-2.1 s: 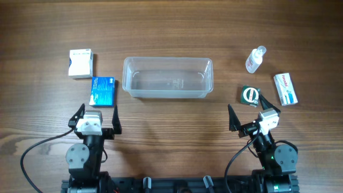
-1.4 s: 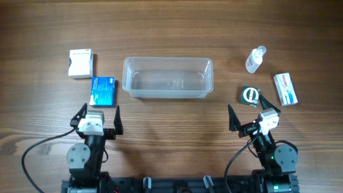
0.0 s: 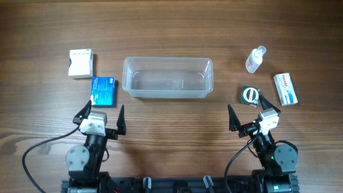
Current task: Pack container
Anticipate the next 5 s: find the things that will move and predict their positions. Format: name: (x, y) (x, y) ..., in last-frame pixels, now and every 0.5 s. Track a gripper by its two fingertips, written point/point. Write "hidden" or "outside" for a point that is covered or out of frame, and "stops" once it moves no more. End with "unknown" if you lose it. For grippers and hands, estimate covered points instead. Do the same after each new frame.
white medicine box: (81, 64) (81, 64) (81, 64) (81, 64) (81, 64) (81, 64) (81, 64) (81, 61) (86, 53) (115, 53) (141, 67)
robot's left gripper: (92, 101)/(122, 105) (83, 88)/(116, 95) (84, 56)/(112, 58) (52, 58)/(81, 55) (64, 60)/(88, 56) (71, 63)/(93, 60) (76, 63)/(94, 61) (78, 63)/(92, 61) (74, 46)/(90, 45) (111, 52)/(128, 52) (133, 65)/(151, 65)

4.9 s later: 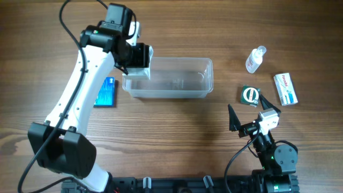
white medicine box: (138, 63) (147, 77) (147, 79) (147, 80) (147, 80) (147, 80) (147, 80) (147, 80) (145, 80) (140, 80) (138, 80)
robot's left gripper: (131, 60)/(149, 60) (136, 73)/(153, 72) (143, 73)/(146, 72) (148, 76)/(148, 76) (150, 80)/(150, 80) (150, 71)/(150, 71) (167, 72)/(167, 72) (163, 78)/(163, 78) (158, 79)/(158, 79) (153, 79)/(153, 79) (150, 75)/(162, 76)

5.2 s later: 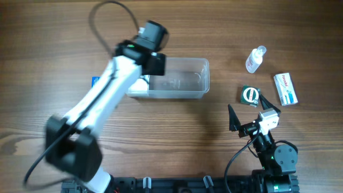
blue box: (102, 92) (102, 92) (102, 92) (102, 92) (103, 92) (99, 87) (93, 78) (108, 60) (146, 63) (163, 71) (161, 78)
robot's left gripper: (140, 65)/(159, 66) (79, 82)/(106, 75) (87, 79)/(113, 81) (92, 83)/(116, 86) (97, 86)/(116, 89) (98, 86)/(114, 89) (85, 73)/(104, 75) (95, 51)/(113, 49) (148, 54)/(165, 56) (156, 62)/(173, 64) (156, 71)/(172, 73)

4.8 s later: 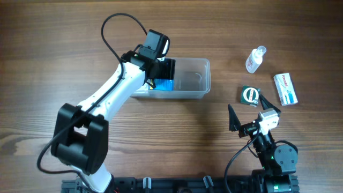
blue box: (162, 77) (160, 80) (159, 82) stops
robot's left gripper: (157, 68)/(173, 70) (155, 72)/(171, 73) (154, 75)/(171, 77) (154, 75)/(169, 77) (160, 71)/(160, 71) (164, 79)/(164, 79) (164, 73)/(164, 73) (180, 80)/(180, 80) (178, 83)/(178, 84) (174, 82)/(174, 82) (172, 79)/(174, 79)

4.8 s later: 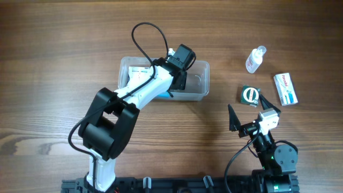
small green box with white circle: (250, 96) (250, 96) (250, 96) (250, 96) (250, 96) hidden (250, 96) (250, 96) (250, 96) (251, 96) (242, 79)
robot's left gripper: (173, 81)/(173, 81) (164, 55)/(166, 55) (64, 54)/(90, 40) (56, 56)/(81, 41) stops
robot's right gripper: (230, 105)/(258, 96) (230, 105)/(258, 96) (230, 105)/(258, 96) (230, 105)/(258, 96) (238, 105)/(267, 100) (240, 93)/(268, 95) (241, 88)/(268, 91) (241, 86)/(266, 89) (237, 93)/(261, 96) (243, 93)/(259, 95) (243, 84)/(258, 86)

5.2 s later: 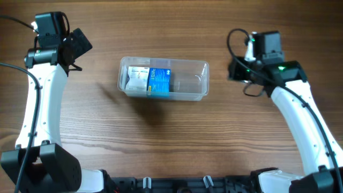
small green box with white circle: (239, 72) (180, 72) (178, 80) (178, 85) stops
robot's right gripper: (227, 64)/(243, 66) (170, 67)/(185, 66) (170, 75)/(184, 74) (171, 82)/(185, 81) (170, 82)/(186, 81) (169, 81)/(187, 80) (228, 64)/(252, 69) (256, 51)/(286, 56) (245, 58)/(272, 59) (264, 80)/(291, 84) (280, 81)/(307, 83)

